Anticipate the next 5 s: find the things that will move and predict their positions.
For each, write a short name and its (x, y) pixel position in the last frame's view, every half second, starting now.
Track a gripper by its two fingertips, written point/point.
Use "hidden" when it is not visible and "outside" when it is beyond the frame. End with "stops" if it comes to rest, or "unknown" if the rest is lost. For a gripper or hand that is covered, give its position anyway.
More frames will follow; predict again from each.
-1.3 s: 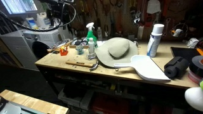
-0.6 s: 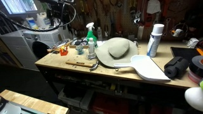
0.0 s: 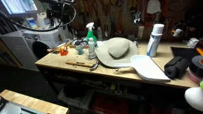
small jar with black lid: (79, 47) (79, 47) (79, 47) (79, 47) (79, 47) (79, 47) (79, 47) (79, 47) (78, 47) (73, 47) (68, 47)
gripper: (64, 30)/(53, 26) (64, 30)/(53, 26) (65, 29)/(55, 25) (75, 36)/(64, 33) (75, 39)/(65, 36) (79, 40)/(70, 39) (80, 44)/(72, 43) (80, 46)/(72, 44) (80, 46)/(75, 45) (79, 40)/(74, 40) (71, 40)/(65, 40)

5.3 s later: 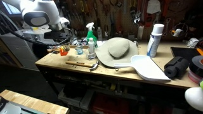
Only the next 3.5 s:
small jar with black lid: (66, 47) (65, 48) (68, 48) (69, 48) (67, 44) (70, 45) (72, 46) (73, 47)
gripper: (68, 44)/(62, 45) (67, 45)/(61, 45) (68, 45)/(63, 45) (70, 46)/(66, 47) (69, 42)/(64, 42) (70, 41)/(66, 41) (74, 42)/(69, 42) (74, 44)/(70, 44)

